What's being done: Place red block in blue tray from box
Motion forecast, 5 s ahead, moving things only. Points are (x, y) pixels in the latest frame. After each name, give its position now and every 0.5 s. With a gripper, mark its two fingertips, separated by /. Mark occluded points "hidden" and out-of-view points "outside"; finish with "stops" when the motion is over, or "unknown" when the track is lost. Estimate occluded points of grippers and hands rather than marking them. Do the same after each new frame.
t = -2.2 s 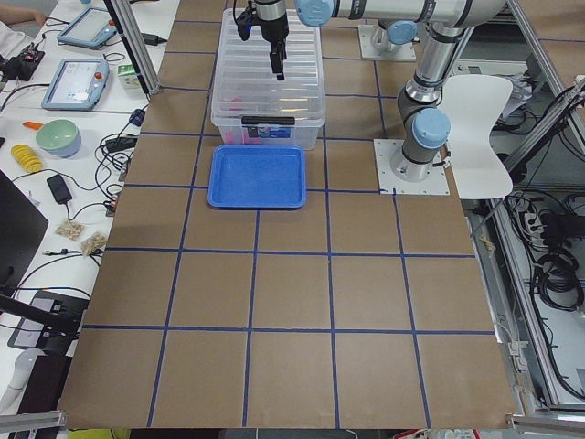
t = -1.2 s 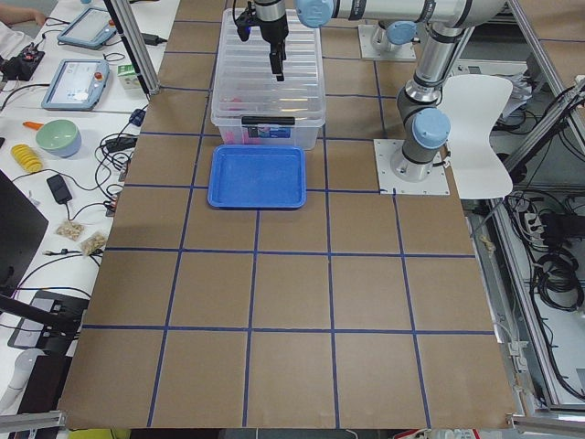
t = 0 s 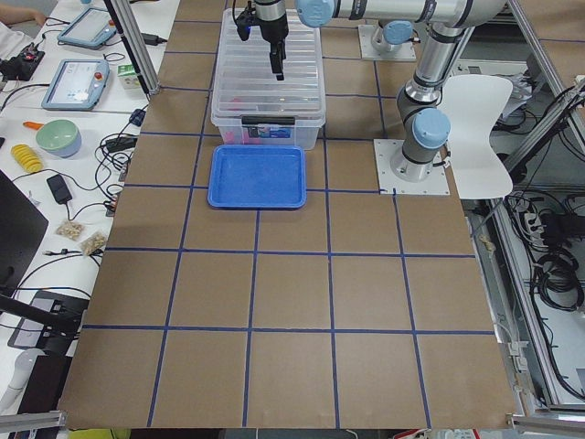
clear plastic box lid: (269, 64) (269, 61) (270, 52) (271, 42) (271, 36) (272, 29) (272, 23) stops
robot's left gripper: (281, 81)/(283, 61) (281, 80)/(283, 61) (281, 80)/(283, 61) (280, 80)/(282, 60) (279, 79)/(281, 59) (278, 76)/(280, 55) (273, 87)/(275, 66) (273, 97)/(273, 78) (274, 106)/(274, 90) (269, 111)/(268, 98) (267, 120)/(266, 107)
robot's right gripper: (268, 16)/(268, 4) (267, 16)/(267, 4) (267, 9)/outside (268, 1)/outside outside outside outside outside outside outside outside

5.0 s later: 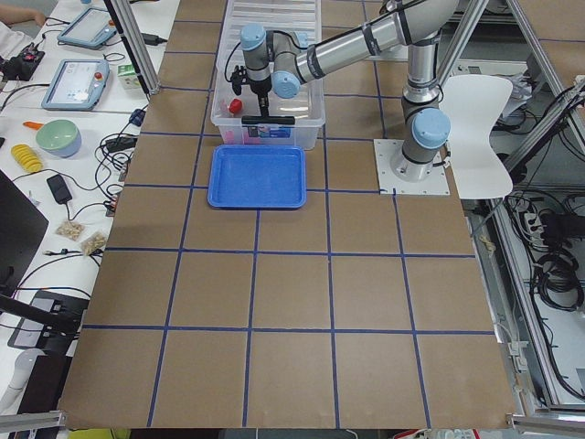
red block: hidden hidden hidden hidden hidden (260, 115) (258, 88) (258, 109) (258, 136) (260, 156) (260, 168)
robot's left gripper: (267, 120)/(266, 106) (268, 126)/(267, 113) (269, 130)/(268, 118) (267, 133)/(266, 121) (266, 131)/(265, 124) (260, 119)/(259, 113) (257, 96)/(257, 89) (253, 107)/(253, 100) (256, 145)/(257, 136) (258, 166)/(259, 158) (259, 174)/(259, 166)

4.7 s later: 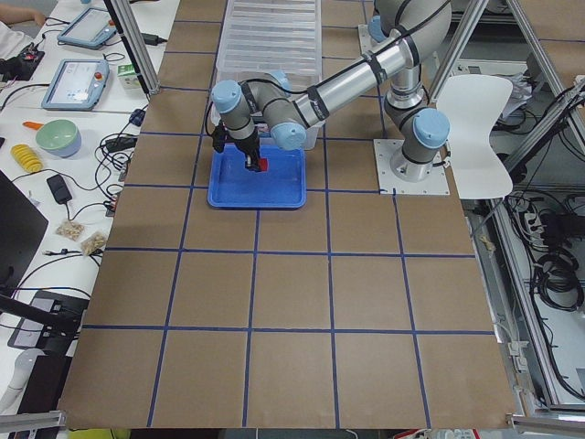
clear plastic box lid: (272, 23) (272, 23) (272, 23) (272, 27) (271, 36) (271, 44) (270, 51) (270, 57) (269, 61) stops
red block: (261, 165) (260, 170) (260, 176) stops
robot's left gripper: (259, 171)/(260, 163) (259, 178)/(259, 170) (257, 185)/(257, 172) (247, 179)/(248, 157) (232, 137)/(235, 115) (243, 97)/(244, 74) (250, 83)/(249, 62) (264, 76)/(263, 58) (281, 75)/(280, 57) (284, 74)/(283, 56) (287, 77)/(286, 59)
robot's right gripper: outside outside outside outside outside (273, 2)/outside (272, 7)/outside (272, 11)/outside (272, 13)/(273, 1) (268, 8)/outside outside

